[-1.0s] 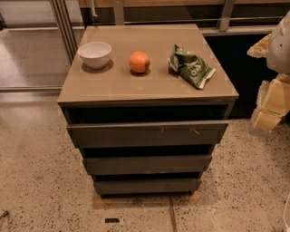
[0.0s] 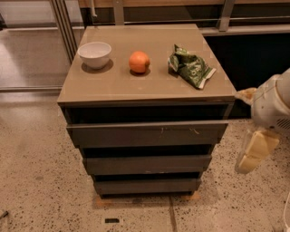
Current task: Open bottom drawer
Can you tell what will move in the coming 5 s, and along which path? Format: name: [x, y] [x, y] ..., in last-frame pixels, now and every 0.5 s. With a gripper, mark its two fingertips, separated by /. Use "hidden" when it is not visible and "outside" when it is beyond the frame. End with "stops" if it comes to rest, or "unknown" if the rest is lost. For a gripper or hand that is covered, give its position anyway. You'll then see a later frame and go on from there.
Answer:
robot gripper with yellow fingers: [235, 95]/[240, 171] [215, 128]/[219, 194] [206, 145]/[212, 206] [201, 157]/[207, 215] [189, 171]/[195, 222] [184, 181]/[190, 228] [183, 186]/[189, 230] [182, 188]/[189, 230] [176, 188]/[184, 230] [172, 185]/[180, 227] [173, 185]/[180, 228]

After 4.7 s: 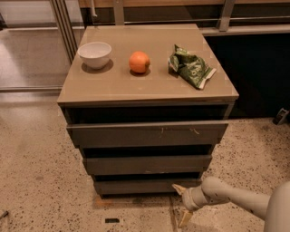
robot gripper with yellow fingers: [173, 185]/[180, 227] [173, 186]/[180, 228] [173, 182]/[180, 223] [174, 177]/[180, 216] [177, 174]/[181, 211] [179, 172]/[181, 206] [180, 171]/[180, 203] [180, 172]/[181, 205] [179, 174]/[181, 208] [179, 175]/[181, 210] [179, 175]/[181, 212]

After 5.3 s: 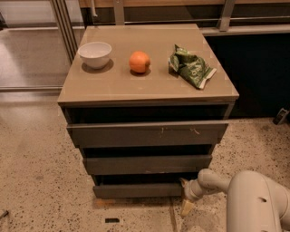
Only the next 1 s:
dark gray drawer: [147, 187] [147, 190] [148, 193]
robot gripper with yellow fingers: [180, 179]/[183, 216] [183, 185]/[187, 222] [184, 190]/[191, 228]

